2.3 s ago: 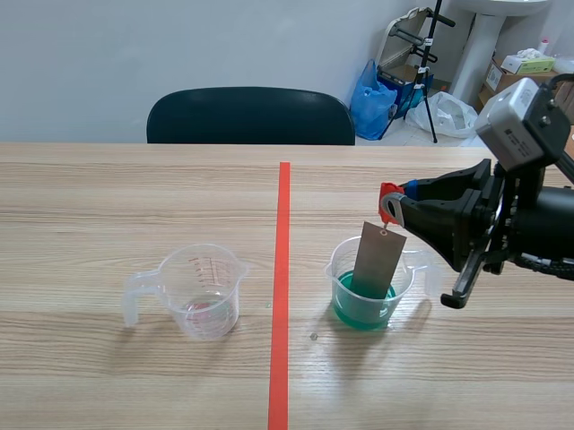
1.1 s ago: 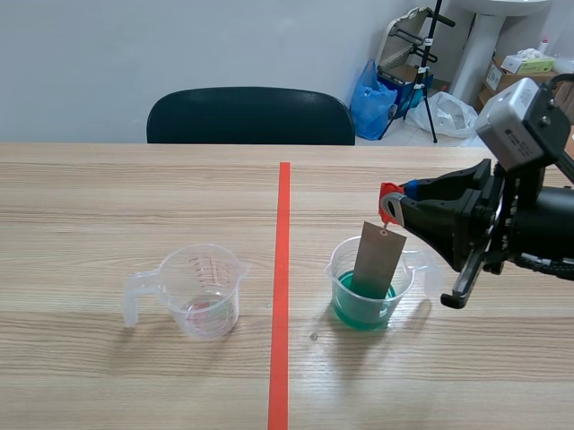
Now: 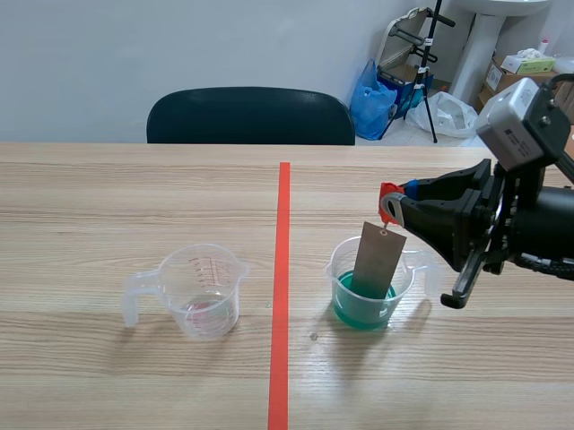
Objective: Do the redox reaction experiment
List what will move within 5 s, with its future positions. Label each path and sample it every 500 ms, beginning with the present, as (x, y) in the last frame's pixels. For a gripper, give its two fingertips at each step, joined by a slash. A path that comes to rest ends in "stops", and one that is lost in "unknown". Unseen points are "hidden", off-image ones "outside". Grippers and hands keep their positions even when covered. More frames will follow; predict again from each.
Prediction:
metal plate with red-taped handle: (379, 249) (379, 249) (379, 249) (379, 249) (370, 239) (388, 210) (407, 181) (424, 155) (414, 145) (409, 143) (408, 145)
robot's right gripper: (392, 196)/(393, 195) (392, 196)/(393, 195) (392, 196)/(393, 195) (392, 196)/(393, 195) (385, 181)/(386, 180) (403, 141)/(404, 140) (431, 97)/(432, 96) (455, 64)/(456, 62) (443, 39)/(444, 37) (438, 42)/(439, 40) (438, 43)/(439, 42)

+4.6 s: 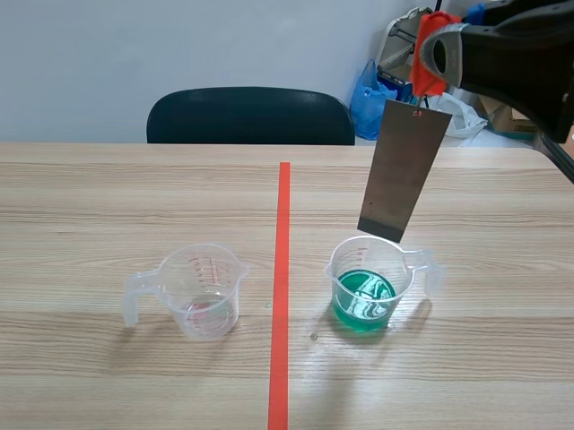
robot's left gripper: outside outside outside outside outside outside outside outside outside outside (122, 202)/(122, 202)

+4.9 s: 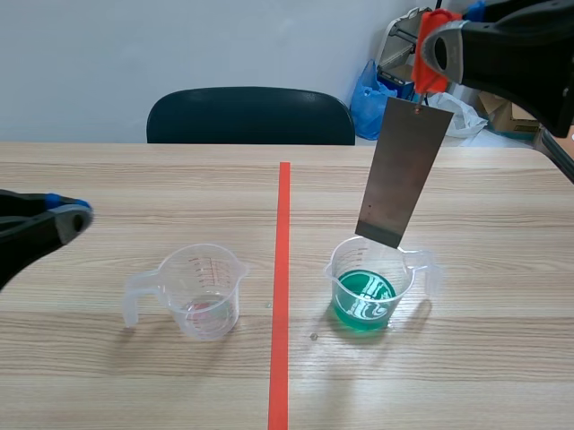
robot's left gripper: (78, 203)/(78, 203) (283, 224)/(283, 224) (291, 223)/(291, 223) (291, 216)/(291, 216) (308, 212)/(308, 212) (315, 214)/(315, 214) (293, 220)/(293, 220) outside outside outside outside

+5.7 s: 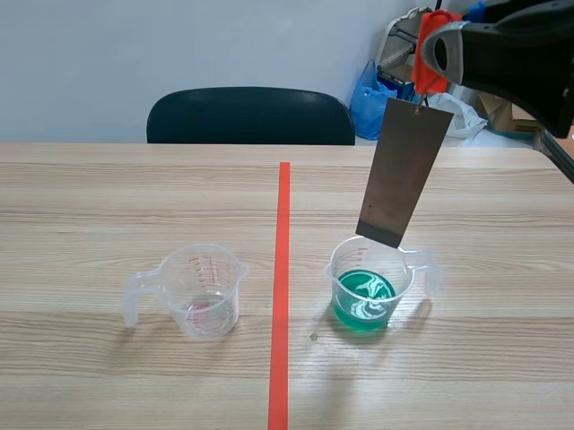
metal plate with red-taped handle: (409, 144) (409, 144) (409, 144) (409, 144) (409, 144) (409, 144) (409, 144) (336, 137) (246, 130) (189, 136) (175, 145)
robot's right gripper: (440, 39)/(441, 38) (440, 39)/(441, 38) (440, 39)/(441, 38) (440, 39)/(441, 38) (440, 39)/(441, 38) (440, 39)/(441, 38) (440, 38)/(441, 36) (364, 28)/(365, 27) (230, 13)/(232, 11) (154, 28)/(156, 27) (147, 34)/(149, 33)

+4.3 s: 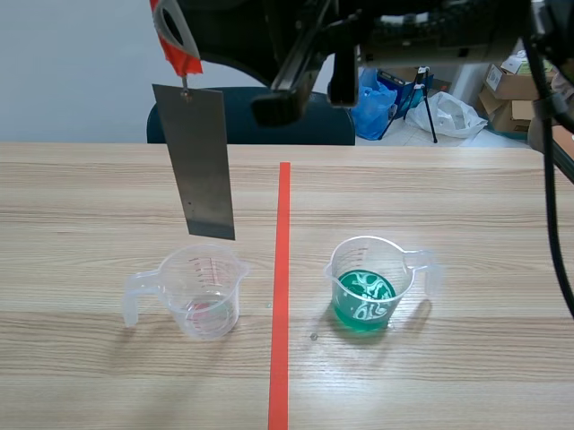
metal plate with red-taped handle: (195, 133) (181, 142) (173, 145) (173, 145) (173, 145) (173, 145) (173, 145) (174, 146) (175, 147) (177, 155) (182, 194)
robot's right gripper: (177, 12)/(178, 11) (146, 33)/(148, 32) (147, 34)/(149, 33) (147, 34)/(149, 33) (147, 34)/(149, 33) (147, 34)/(149, 33) (147, 34)/(149, 33) (148, 36)/(150, 35) (149, 38)/(151, 37) (149, 38)/(151, 37) (155, 106)/(156, 105)

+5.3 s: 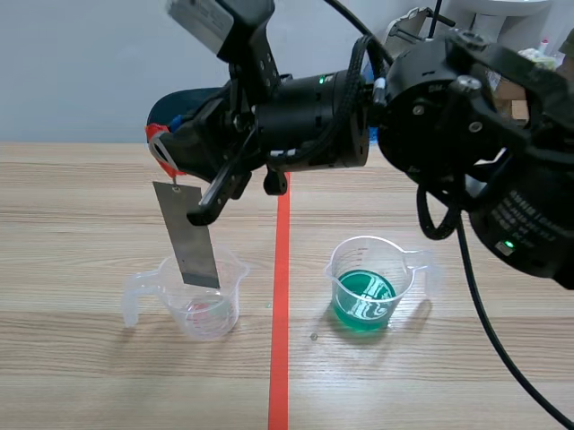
metal plate with red-taped handle: (185, 217) (194, 242) (192, 243) (194, 249) (190, 270) (185, 285) stops
robot's right gripper: (162, 140)/(163, 139) (170, 175)/(171, 174) (168, 178)/(169, 177) (171, 182)/(172, 180) (149, 232)/(170, 189) (138, 260)/(177, 175) stops

